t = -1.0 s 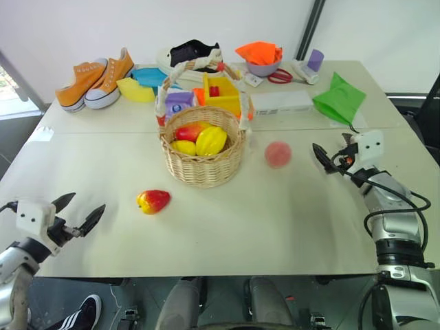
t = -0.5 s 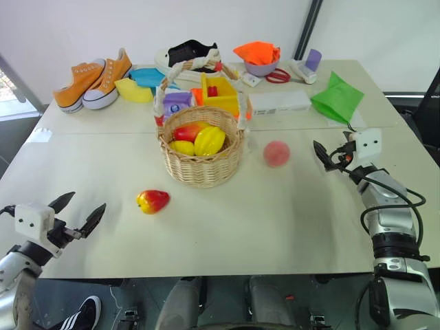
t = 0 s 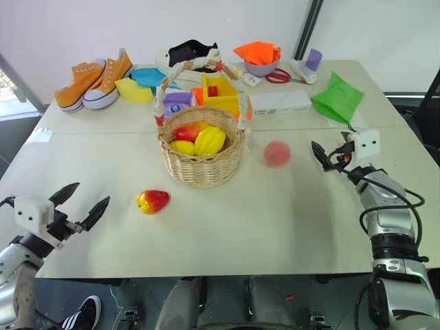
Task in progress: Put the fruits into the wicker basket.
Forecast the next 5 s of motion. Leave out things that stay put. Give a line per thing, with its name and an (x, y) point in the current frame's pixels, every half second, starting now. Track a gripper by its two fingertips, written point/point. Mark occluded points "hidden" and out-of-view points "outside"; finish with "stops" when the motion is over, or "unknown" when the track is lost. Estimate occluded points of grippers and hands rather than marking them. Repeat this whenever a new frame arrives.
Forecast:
pink peach: (277, 153) (277, 153) (277, 153) (280, 152) (257, 144) (212, 134) (210, 140) (208, 146) stops
red and yellow wax apple: (153, 201) (153, 201) (153, 201) (153, 201) (153, 201) (153, 201) (153, 201) (153, 201) (149, 200) (152, 201) (136, 169)
left gripper: (80, 183)/(110, 196) (114, 173)/(138, 197) (133, 190)/(151, 220) (134, 193)/(152, 223) (130, 186)/(150, 214) (126, 177)/(147, 203) (125, 179)/(148, 202) (125, 180)/(149, 202) (134, 186)/(157, 203) (142, 192)/(164, 203) (124, 162)/(151, 170)
right gripper: (311, 141)/(341, 132) (285, 159)/(311, 148) (267, 146)/(294, 133) (269, 156)/(287, 142) (247, 152)/(263, 135) (218, 152)/(233, 133) (251, 171)/(269, 152) (285, 189)/(306, 171) (276, 204)/(289, 175) (264, 206)/(273, 173) (259, 196)/(272, 165)

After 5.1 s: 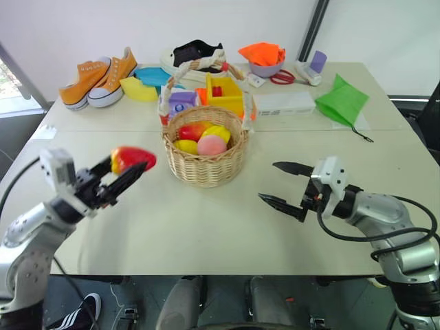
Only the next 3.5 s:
pink peach: (208, 147) (209, 147) (216, 146) (215, 146) (223, 145) (273, 143) (339, 149) (364, 151)
red and yellow wax apple: (132, 161) (189, 124) (189, 145) (187, 148) (197, 146) (245, 146) (309, 146) (332, 146)
wicker basket: (202, 136) (202, 136) (202, 136) (201, 136) (208, 134) (260, 133) (329, 135) (354, 137)
red mango: (192, 132) (192, 132) (192, 132) (192, 132) (197, 130) (242, 129) (308, 129) (331, 128)
yellow starfruit: (210, 140) (210, 140) (210, 140) (210, 140) (216, 137) (260, 135) (325, 138) (349, 139)
yellow lemon: (183, 148) (183, 148) (183, 148) (182, 148) (187, 146) (223, 146) hidden (324, 143)
left gripper: (119, 154)/(148, 162) (177, 113)/(205, 119) (167, 124)/(196, 138) (113, 159)/(139, 178) (102, 167)/(127, 183) (126, 153)/(149, 171) (162, 150)/(180, 171) (176, 149)/(191, 171)
right gripper: (258, 194)/(272, 164) (246, 180)/(263, 152) (246, 154)/(267, 131) (237, 113)/(263, 102) (244, 108)/(253, 103) (298, 110)/(304, 107) (367, 128)/(374, 125) (393, 135)/(399, 133)

